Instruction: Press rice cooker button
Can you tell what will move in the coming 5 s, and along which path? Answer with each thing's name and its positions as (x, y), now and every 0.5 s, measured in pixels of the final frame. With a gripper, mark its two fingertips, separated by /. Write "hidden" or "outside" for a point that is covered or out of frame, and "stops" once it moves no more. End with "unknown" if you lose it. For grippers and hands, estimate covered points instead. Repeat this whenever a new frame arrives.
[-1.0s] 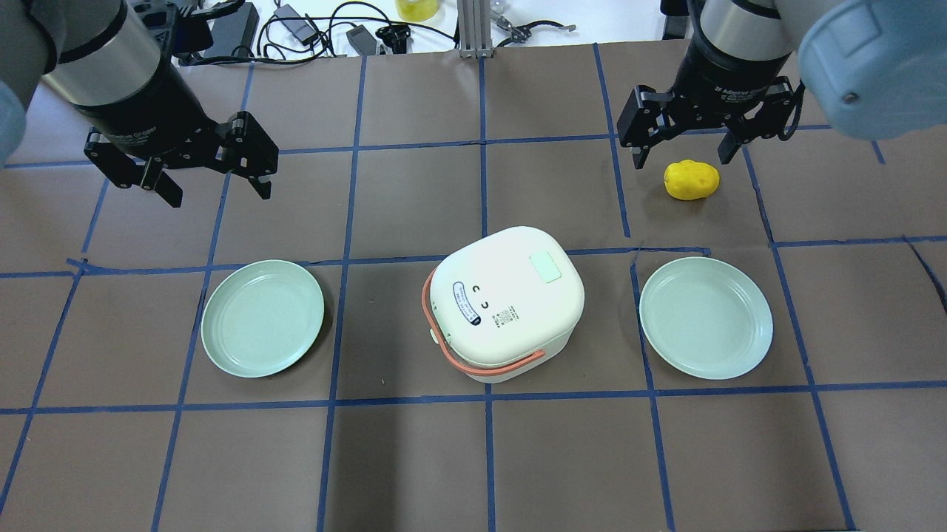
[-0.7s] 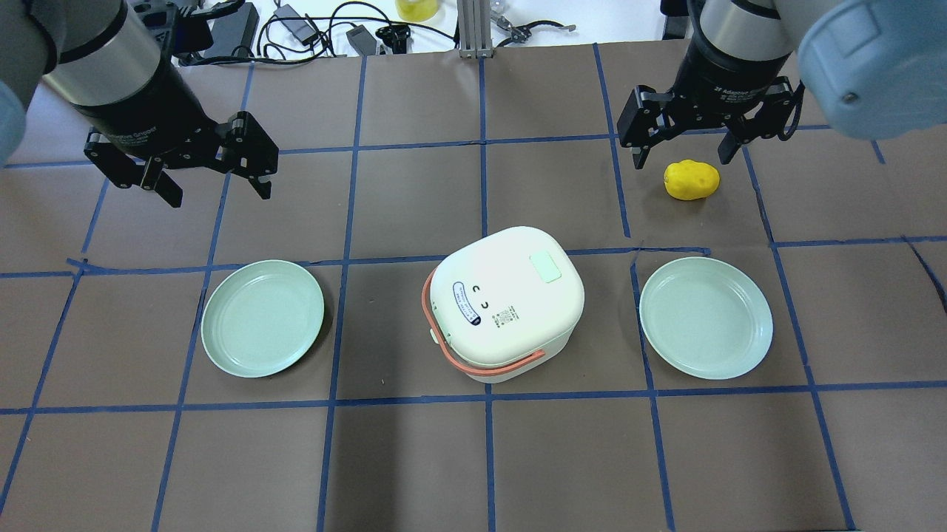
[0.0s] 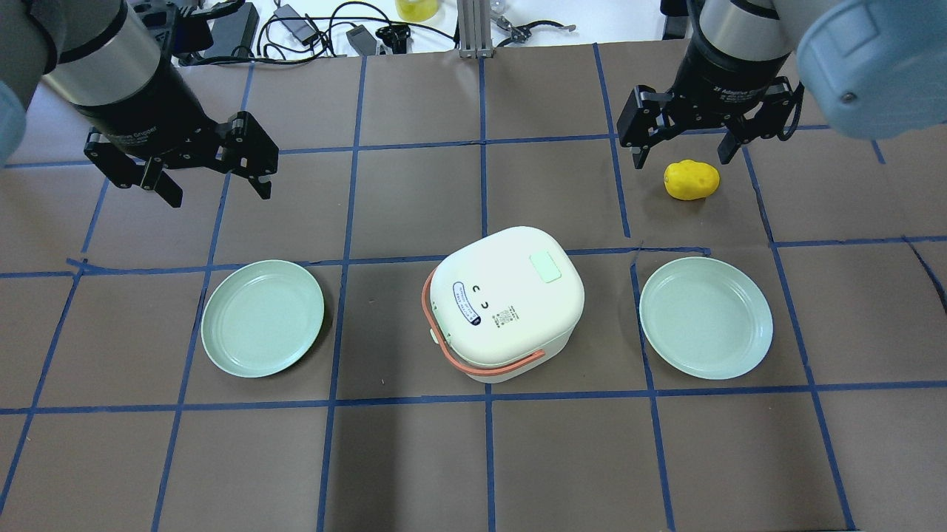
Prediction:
robot's right gripper: (641, 161)/(720, 157) (641, 163)/(721, 158) (638, 170)/(714, 167) (635, 179)/(667, 179) (609, 205)/(609, 205) (565, 231)/(565, 231) (555, 251)/(555, 251) (550, 261)/(550, 261) (550, 263)/(550, 263) (550, 267)/(550, 267) (545, 235)/(546, 235)

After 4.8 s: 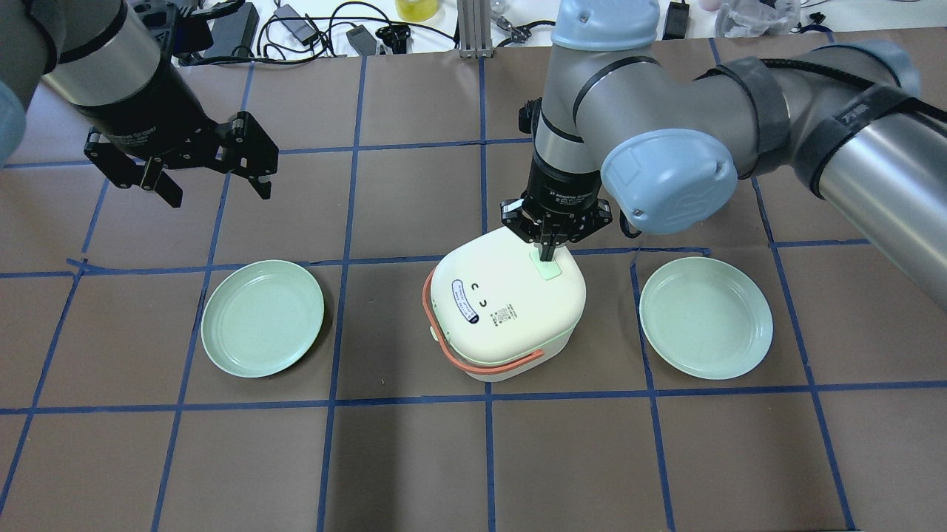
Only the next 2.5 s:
white rice cooker lid: (506, 294) (471, 289) (447, 285) stops
robot's right gripper: (547, 254)/(547, 254) (544, 202)/(549, 203) (541, 145)/(608, 151) (611, 116)/(692, 120) (641, 114)/(724, 113) (656, 113)/(739, 113)

